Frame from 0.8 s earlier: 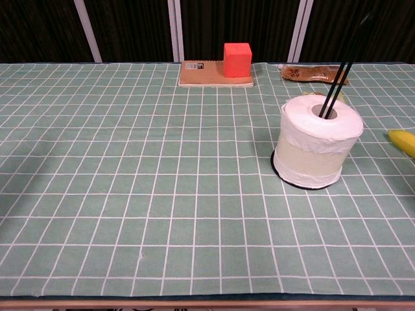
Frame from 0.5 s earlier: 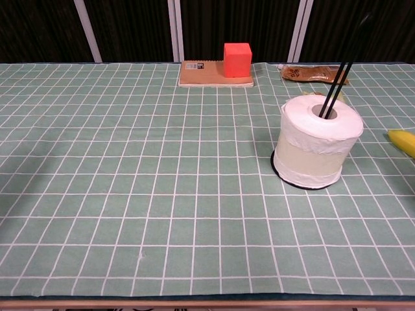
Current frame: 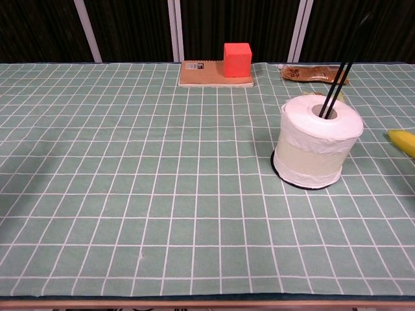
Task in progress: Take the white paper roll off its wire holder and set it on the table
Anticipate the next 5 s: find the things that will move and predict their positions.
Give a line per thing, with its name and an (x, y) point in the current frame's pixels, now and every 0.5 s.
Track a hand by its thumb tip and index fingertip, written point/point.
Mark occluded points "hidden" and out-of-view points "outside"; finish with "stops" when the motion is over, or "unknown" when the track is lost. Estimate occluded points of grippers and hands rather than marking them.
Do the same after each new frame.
white paper roll: (316, 141) (316, 141) (316, 141) (316, 141) (314, 141) (312, 138) (313, 129) (327, 84) hidden hidden hidden
black wire holder: (323, 117) (323, 117) (323, 117) (323, 117) (323, 117) (321, 114) (317, 111) (315, 109) stops
black five-fingered robot hand: outside outside (399, 149)/(397, 95) (344, 159)/(347, 112) (318, 160)/(327, 119) (308, 153)/(321, 116) (307, 139)/(320, 105) (321, 93)/(339, 61) outside outside outside

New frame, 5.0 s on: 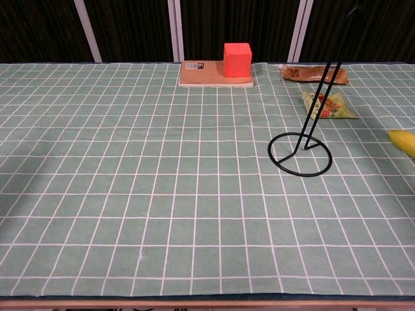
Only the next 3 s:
white paper roll: hidden (414, 113) (346, 147) (307, 171) (294, 190) (297, 198) (304, 199)
black five-fingered robot hand: outside outside (322, 177)/(334, 130) (308, 191)/(320, 141) (295, 215)/(304, 161) (337, 214)/(329, 143) (396, 200)/(368, 108)

